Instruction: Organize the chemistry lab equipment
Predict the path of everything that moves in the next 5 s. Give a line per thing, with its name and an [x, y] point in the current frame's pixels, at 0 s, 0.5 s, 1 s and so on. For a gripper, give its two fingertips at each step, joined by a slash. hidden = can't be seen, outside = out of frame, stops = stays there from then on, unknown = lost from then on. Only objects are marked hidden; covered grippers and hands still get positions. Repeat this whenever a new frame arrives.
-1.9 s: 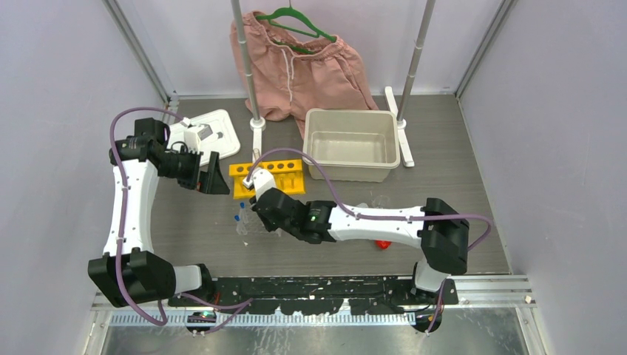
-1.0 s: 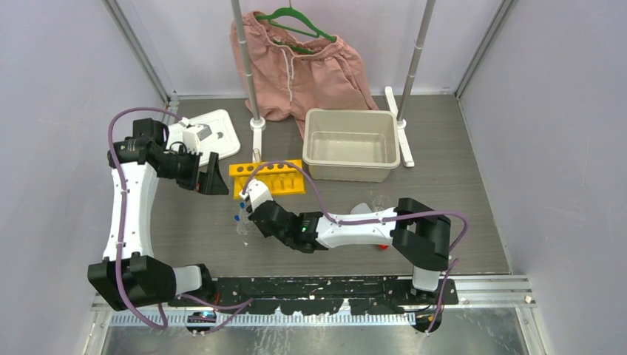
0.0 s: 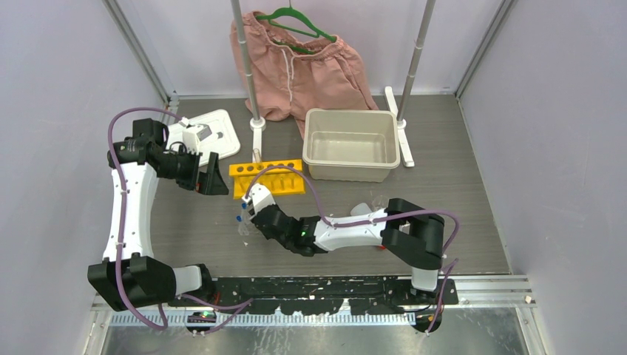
clear glass beaker: [380, 203] [380, 203] hidden hidden [380, 203] [381, 198] [377, 171] [367, 138] [367, 146] hidden hidden
robot's right gripper: [260, 218]/[263, 216] [264, 225]/[274, 216] [307, 202]/[334, 196] [372, 219]/[392, 221] [371, 203]/[385, 207] [376, 200]/[376, 200] [379, 156]/[379, 156] [358, 133]/[358, 133] [364, 143]/[366, 143] [360, 143]/[379, 143] [355, 158]/[380, 160]

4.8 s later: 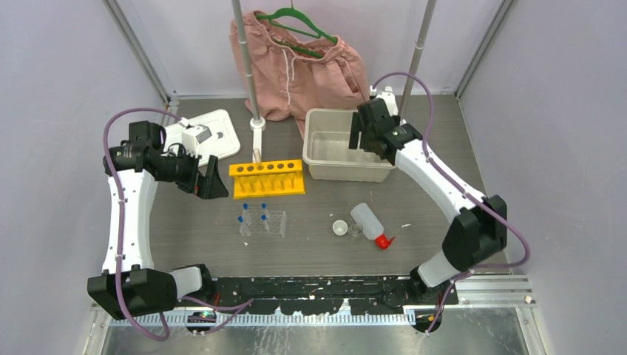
wash bottle with red cap: [370, 225] [370, 225] [370, 226] [373, 216] [371, 187] [349, 142] [340, 146] [332, 151] stops
robot's right gripper: [357, 142]/[382, 144] [357, 193]/[379, 194] [360, 217]/[383, 218] [361, 215]/[378, 217] [362, 163]/[381, 163] [336, 129]/[351, 123] [325, 145]/[338, 138] [323, 127]/[352, 119] [344, 180]/[365, 178] [356, 219]/[366, 220] [353, 222]/[359, 223]

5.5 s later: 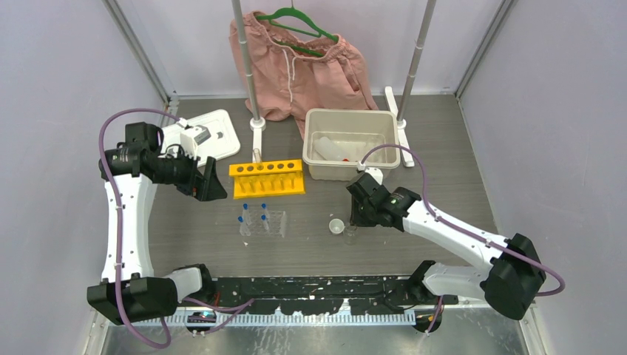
small glass flask: [351, 230] [351, 232] [351, 233] [352, 234] [352, 236] [353, 237] [353, 226] [349, 196] [339, 142] [330, 136] [329, 135]
robot's right gripper: [352, 221]/[357, 221] [352, 226]/[359, 226] [349, 225]/[355, 225] [354, 229]/[359, 229] [355, 231]/[363, 232] [353, 234]/[361, 235] [354, 234]/[357, 234] [358, 184]/[362, 184] [342, 131]/[345, 132] [331, 130]/[334, 130] [326, 135]/[334, 135]

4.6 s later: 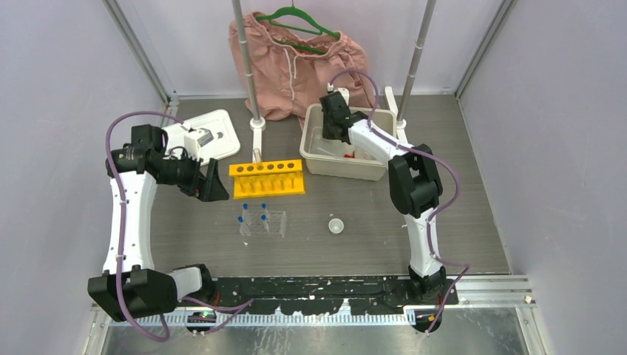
wash bottle with red cap: [332, 149] [332, 149] [332, 149] [332, 150] [332, 150] [332, 150] [332, 150] [332, 150] [331, 161] [330, 166] [330, 167]
small glass flask: [329, 135] [329, 134] [329, 134] [329, 134] [329, 134] [329, 134] [329, 134] hidden [320, 150] stops
robot's left gripper: [212, 187]/[229, 195] [211, 187]/[229, 195] [210, 186]/[229, 196] [210, 187]/[228, 196] [207, 188]/[226, 196] [202, 187]/[223, 194] [190, 185]/[216, 188] [178, 182]/[199, 179] [181, 180]/[199, 179] [189, 165]/[204, 170] [195, 163]/[206, 169]
robot's right gripper: [329, 133]/[332, 133] [323, 126]/[337, 126] [325, 170]/[338, 167] [325, 228]/[334, 225] [329, 232]/[332, 231] [330, 211]/[330, 211] [339, 136]/[339, 136] [329, 159]/[329, 159] [332, 177]/[332, 177] [323, 166]/[337, 166] [343, 155]/[361, 155]

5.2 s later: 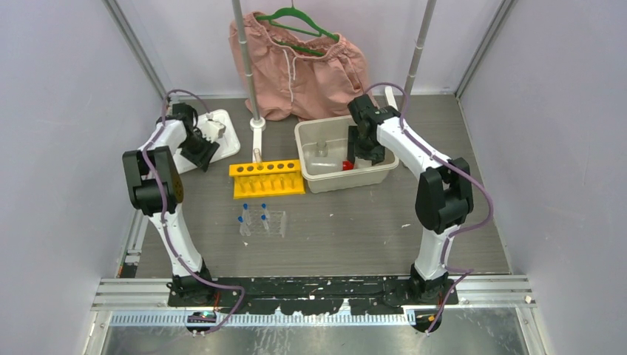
white bin lid: [197, 141] [197, 141] [193, 149] [198, 154] [215, 154] [231, 155] [241, 157] [242, 159] [249, 141] [304, 95] [344, 116]
robot's left gripper: [197, 163]/[206, 170] [201, 163]/[205, 167] [202, 169]/[203, 170] [197, 160]/[198, 161] [200, 171]/[200, 172] [206, 184]/[206, 186] [212, 183]/[212, 184] [212, 184]/[212, 185] [228, 132]/[231, 165] [197, 60]/[229, 97] [209, 89]/[236, 118]
robot's right gripper: [354, 163]/[371, 164] [360, 177]/[369, 177] [359, 179]/[370, 179] [346, 146]/[371, 146] [328, 154]/[351, 137] [302, 181]/[309, 146] [285, 187]/[283, 162] [265, 184]/[264, 179] [258, 167]/[259, 163] [333, 117]/[337, 115] [353, 116]/[356, 117]

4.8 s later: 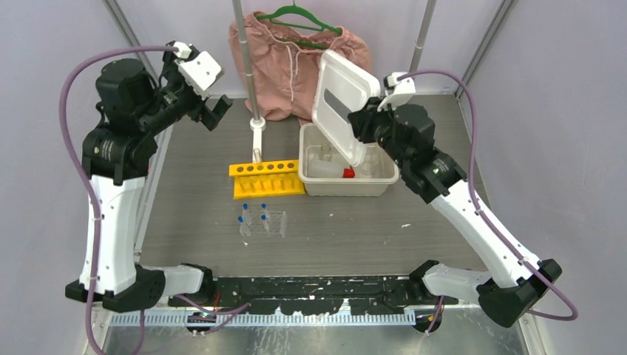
white bin lid: [344, 108] [345, 129] [343, 143] [348, 150] [349, 155] [349, 155] [349, 154] stops
robot's left gripper: [203, 65]/[234, 98] [212, 110]/[236, 136] [242, 124]/[259, 146] [275, 128]/[289, 148] [282, 132]/[295, 151] [285, 132]/[300, 150] [287, 132]/[302, 149] [291, 134]/[306, 149] [294, 135]/[309, 148] [288, 145]/[303, 158] [290, 146]/[306, 158]
robot's right gripper: [350, 114]/[354, 114] [362, 123]/[364, 126] [367, 137]/[370, 140] [368, 146]/[380, 156] [378, 151]/[402, 167] [387, 150]/[409, 164] [392, 156]/[402, 163] [392, 155]/[400, 160] [389, 151]/[399, 156] [389, 143]/[398, 148] [388, 137]/[397, 141]

